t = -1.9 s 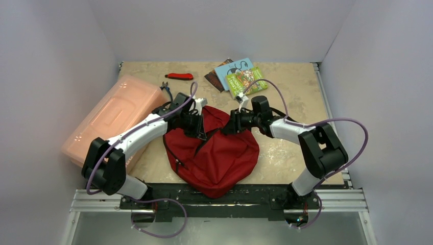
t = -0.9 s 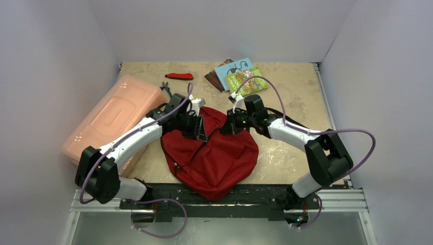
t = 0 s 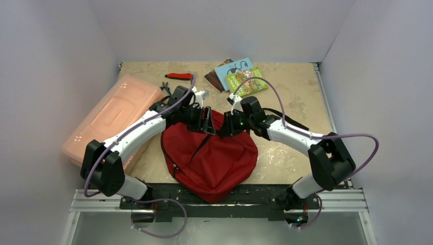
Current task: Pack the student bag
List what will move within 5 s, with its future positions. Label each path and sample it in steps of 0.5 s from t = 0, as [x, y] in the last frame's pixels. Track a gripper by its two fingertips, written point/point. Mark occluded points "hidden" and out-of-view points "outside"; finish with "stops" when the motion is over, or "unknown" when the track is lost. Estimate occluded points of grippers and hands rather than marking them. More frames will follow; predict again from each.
robot's left gripper: [206, 133]/[215, 133] [205, 135]/[213, 135] [204, 137]/[212, 137] [207, 140]/[210, 140] [208, 142]/[208, 142] [209, 143]/[209, 143] [205, 141]/[213, 141] [213, 127]/[222, 126] [221, 133]/[221, 133] [220, 130]/[220, 130] [216, 130]/[216, 130]
robot's right gripper: [218, 134]/[221, 133] [218, 135]/[221, 134] [217, 131]/[223, 129] [218, 137]/[222, 137] [218, 139]/[223, 139] [216, 136]/[218, 136] [216, 135]/[216, 135] [217, 136]/[217, 136] [218, 137]/[218, 137] [208, 149]/[208, 149] [193, 171]/[193, 171]

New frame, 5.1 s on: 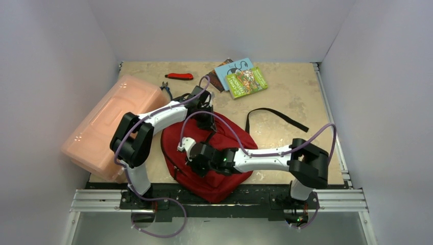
red backpack: [209, 154] [209, 151] [210, 149] [222, 147] [233, 147] [237, 148] [237, 148] [237, 148] [237, 148] [237, 148] [242, 141]
robot's left gripper: [216, 130]/[216, 130] [210, 121]/[219, 120] [178, 128]/[194, 127] [173, 149]/[189, 145] [196, 159]/[198, 158] [203, 160]/[203, 160] [198, 160]/[204, 158] [190, 167]/[201, 166] [210, 174]/[217, 179] [212, 177]/[213, 178] [201, 162]/[201, 162]
robot's right gripper: [192, 172]/[192, 172] [193, 175]/[199, 167] [206, 174]/[215, 169] [248, 141]/[258, 146] [234, 132]/[249, 131] [216, 180]/[223, 176] [215, 183]/[219, 181] [211, 170]/[220, 167] [226, 172]/[235, 170] [226, 173]/[235, 172] [245, 160]/[247, 160]

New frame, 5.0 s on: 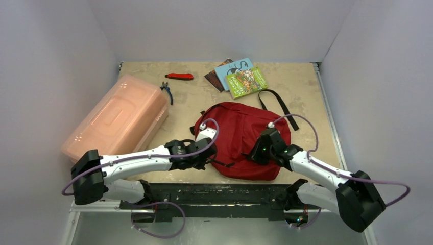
red backpack: [243, 141] [244, 140] [245, 139] [245, 139] [245, 140] [244, 141] [244, 144] [243, 147] [244, 152] [251, 153] [251, 150]
robot's left gripper: [201, 161]/[201, 161] [212, 161]/[212, 161] [209, 161]/[209, 161] [208, 161]/[208, 161] [195, 142]/[195, 142] [201, 125]/[201, 125] [197, 136]/[197, 136] [196, 131]/[196, 131] [211, 114]/[211, 114] [223, 110]/[223, 110] [218, 109]/[218, 109]
robot's right gripper: [246, 158]/[248, 159] [227, 158]/[236, 154] [218, 158]/[226, 152] [212, 156]/[218, 151] [218, 162]/[218, 162] [222, 161]/[227, 158] [200, 147]/[207, 142] [206, 152]/[206, 152] [213, 168]/[213, 168] [219, 166]/[220, 165] [210, 156]/[221, 151]

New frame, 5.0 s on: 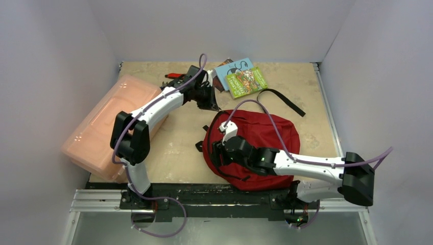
red backpack: [251, 150] [251, 150] [249, 151] [250, 153] [250, 153] [250, 153] [254, 150] [261, 147] [264, 147] stops
robot's left gripper: [218, 110]/[218, 110] [217, 109]/[217, 109] [218, 112]/[218, 112] [202, 106]/[217, 103] [201, 145]/[213, 144] [202, 152]/[214, 151] [208, 155]/[213, 154] [222, 154]/[224, 154] [216, 154]/[226, 153] [193, 148]/[208, 150] [183, 152]/[198, 154]
robot's right gripper: [210, 156]/[221, 151] [212, 154]/[212, 154] [215, 159]/[215, 159] [216, 161]/[216, 161] [221, 157]/[221, 157] [221, 156]/[221, 156] [240, 138]/[240, 138] [265, 118]/[265, 118] [226, 140]/[243, 135] [215, 83]/[235, 80] [223, 93]/[238, 86]

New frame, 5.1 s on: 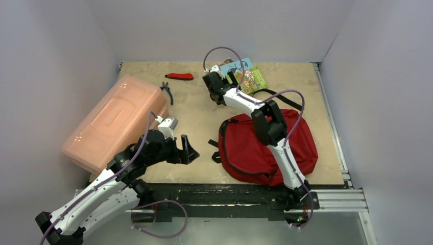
green paperback book: [246, 82] [246, 82] [248, 82] [250, 84] [229, 97] [210, 107] [202, 95] [198, 100] [201, 100] [206, 107] [207, 107]
robot's left gripper: [183, 153]/[198, 154] [183, 153]/[198, 155] [184, 153]/[199, 155] [184, 153]/[199, 155] [189, 149]/[202, 146] [186, 131]/[199, 126] [157, 129]/[173, 124] [158, 119]/[175, 127] [196, 105]/[212, 126] [210, 104]/[213, 106] [175, 98]/[179, 99]
robot's right gripper: [225, 92]/[239, 85] [228, 91]/[240, 84] [233, 91]/[244, 87] [242, 89]/[243, 89] [234, 78]/[236, 78] [219, 117]/[221, 116] [225, 98]/[225, 98] [225, 98]/[225, 99] [221, 99]/[220, 101] [222, 102]/[221, 104] [226, 101]/[231, 103]

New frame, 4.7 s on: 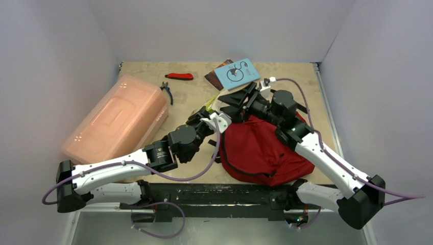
red backpack: [267, 147] [267, 147] [267, 147] [267, 147] [267, 147] [267, 147] [267, 147] [267, 147] [263, 146] [255, 146] [252, 146]
green paperback book: [209, 108] [206, 107] [205, 107] [205, 111] [210, 136] [200, 143] [176, 137] [169, 141] [188, 143] [215, 144] [231, 143]
robot's left gripper: [206, 107]/[209, 110] [177, 96]/[180, 96] [190, 101]/[191, 100] [155, 112]/[171, 112] [175, 132]/[187, 149] [198, 145]/[198, 147] [155, 140]/[158, 139] [162, 144]/[166, 143] [177, 144]/[180, 144] [209, 149]/[210, 147] [222, 138]/[224, 136]
robot's right gripper: [220, 97]/[222, 107] [219, 118]/[221, 120] [217, 115]/[212, 117] [218, 118]/[217, 118] [227, 145]/[225, 142] [227, 149]/[224, 144] [224, 128]/[241, 124] [229, 156]/[239, 148] [240, 137]/[240, 137] [239, 121]/[239, 121] [234, 122]/[234, 122]

